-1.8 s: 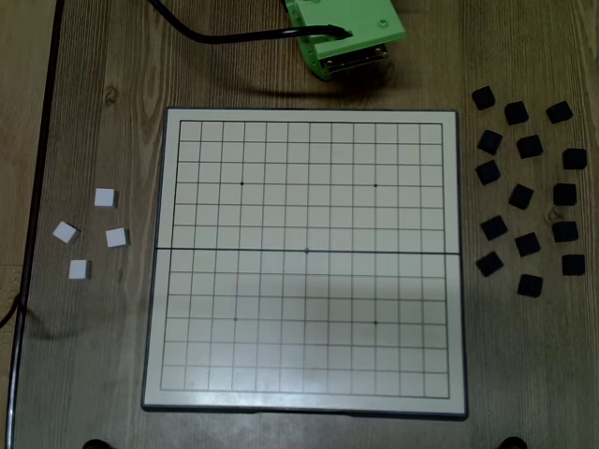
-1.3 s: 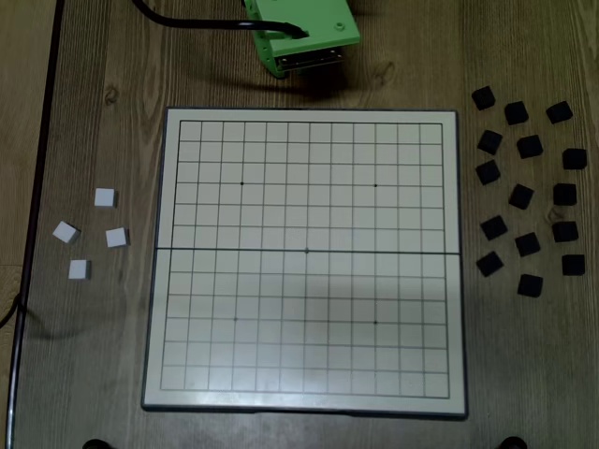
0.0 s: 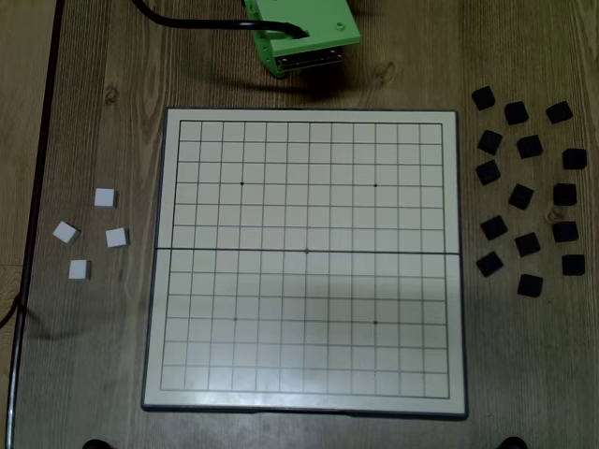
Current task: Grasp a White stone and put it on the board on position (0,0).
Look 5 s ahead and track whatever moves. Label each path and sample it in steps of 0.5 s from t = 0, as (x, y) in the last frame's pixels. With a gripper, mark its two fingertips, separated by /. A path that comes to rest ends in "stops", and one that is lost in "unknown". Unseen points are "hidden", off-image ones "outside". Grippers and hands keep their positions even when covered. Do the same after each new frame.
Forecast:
gripper: (286, 39)/(288, 39) (286, 39)/(288, 39) (286, 39)/(288, 39) (278, 36)/(279, 36) (240, 41)/(241, 41) (151, 70)/(153, 70) (60, 98)/(61, 98) (55, 144)/(57, 144) (74, 187)/(75, 187) (85, 191)/(95, 192) (90, 195)/(102, 196)

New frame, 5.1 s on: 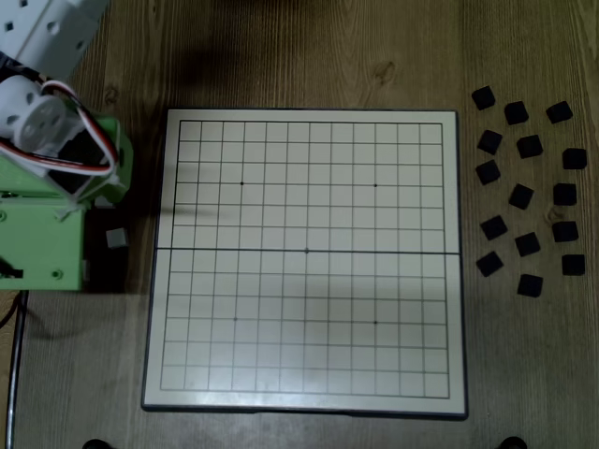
white cube stone: (106, 197) (106, 197) (106, 197) (106, 197) (106, 197) (106, 197) (105, 197) (101, 196) (127, 168) hidden hidden
gripper: (89, 194)/(101, 194) (89, 195)/(103, 196) (87, 195)/(102, 196) (91, 194)/(106, 195) (92, 194)/(106, 195) (94, 193)/(109, 194) (93, 198)/(107, 199) (88, 196)/(90, 197) (113, 160)/(116, 160) (193, 88)/(196, 89) (267, 129)/(271, 129)

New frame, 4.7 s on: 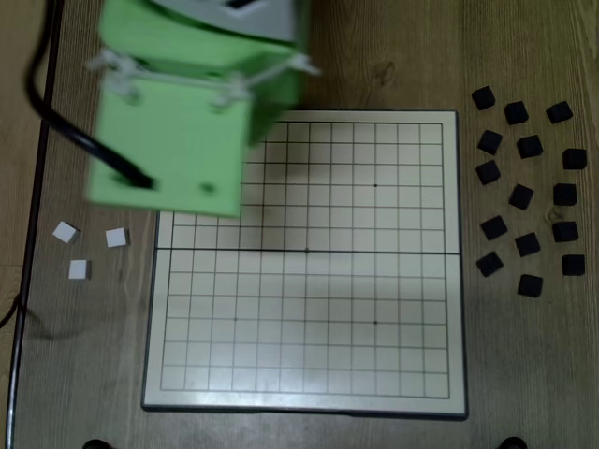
gripper: (225, 101)/(228, 102) (278, 148)/(281, 148) (284, 193)/(288, 193) (291, 215)/(294, 215) (292, 241)/(295, 241) (290, 245)/(293, 245) (291, 248)/(294, 248) (291, 249)/(294, 249) (290, 247)/(293, 247) (290, 249)/(301, 248) (290, 250)/(301, 249)

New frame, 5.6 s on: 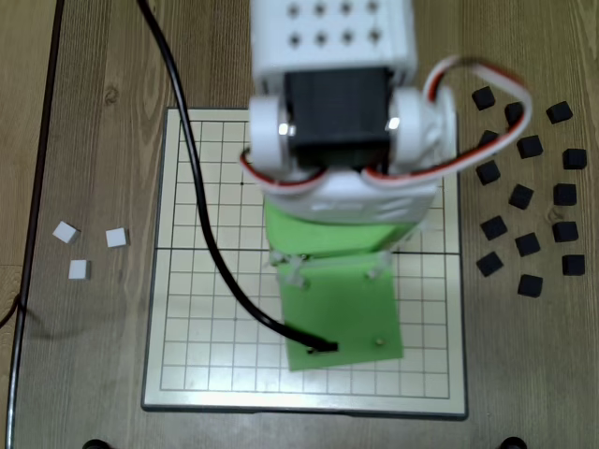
gripper: (316, 242)/(333, 241) (317, 246)/(320, 246) (307, 151)/(308, 151) (307, 68)/(308, 68) (308, 57)/(309, 57) (296, 52)/(297, 52) (296, 48)/(297, 48) (299, 40)/(300, 40) stops

